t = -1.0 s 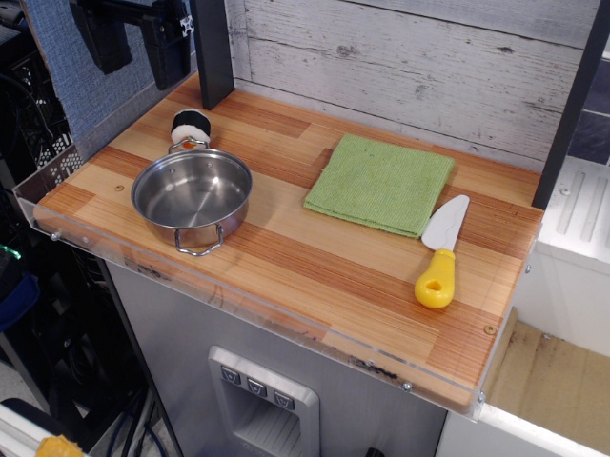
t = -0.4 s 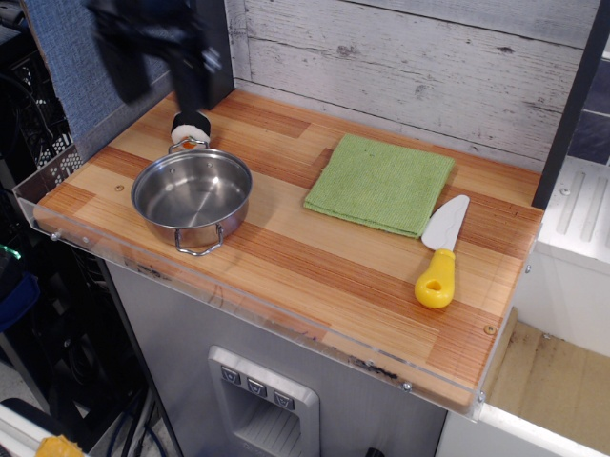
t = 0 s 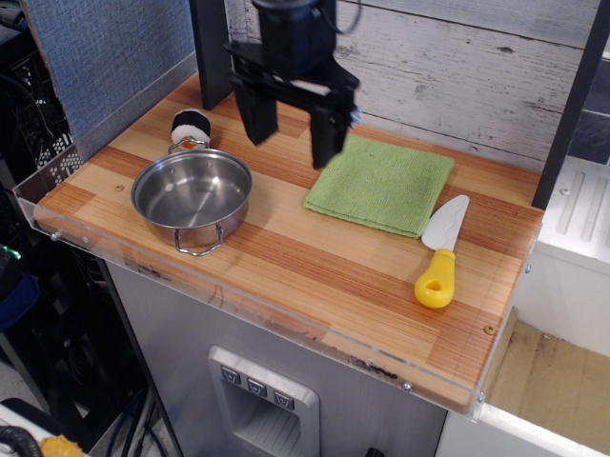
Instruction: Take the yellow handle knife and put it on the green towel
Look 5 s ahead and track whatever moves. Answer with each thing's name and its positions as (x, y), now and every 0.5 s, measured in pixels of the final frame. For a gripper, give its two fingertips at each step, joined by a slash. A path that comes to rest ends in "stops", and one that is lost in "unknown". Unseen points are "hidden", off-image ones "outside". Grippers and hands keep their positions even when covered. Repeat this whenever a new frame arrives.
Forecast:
yellow-handled toy knife: (441, 252) (441, 252) (441, 252) (442, 252) (447, 253) (443, 251) (452, 180) (385, 151) (359, 159) (358, 178) (358, 184)
black robot gripper: (260, 142)/(322, 167) (315, 188)/(379, 212) (369, 233)/(437, 258) (406, 255)/(472, 286) (418, 278)/(471, 305) (412, 276)/(449, 295) (416, 203)/(453, 221) (354, 174)/(388, 189) (329, 181)/(361, 195) (327, 195)/(363, 209) (322, 178)/(379, 200)

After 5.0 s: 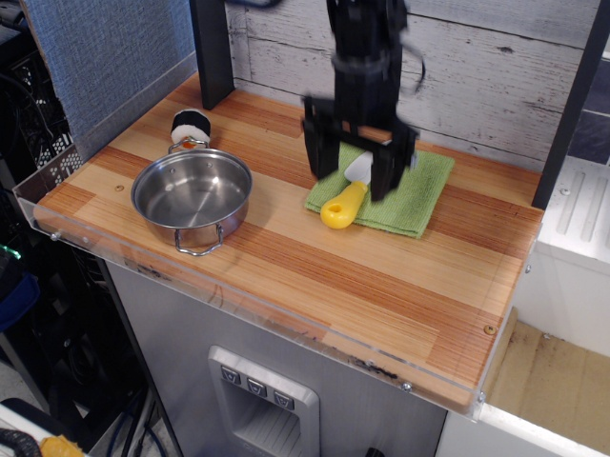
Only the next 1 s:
black robot gripper: (322, 178)/(379, 200) (291, 123)/(355, 147) (267, 129)/(332, 153)

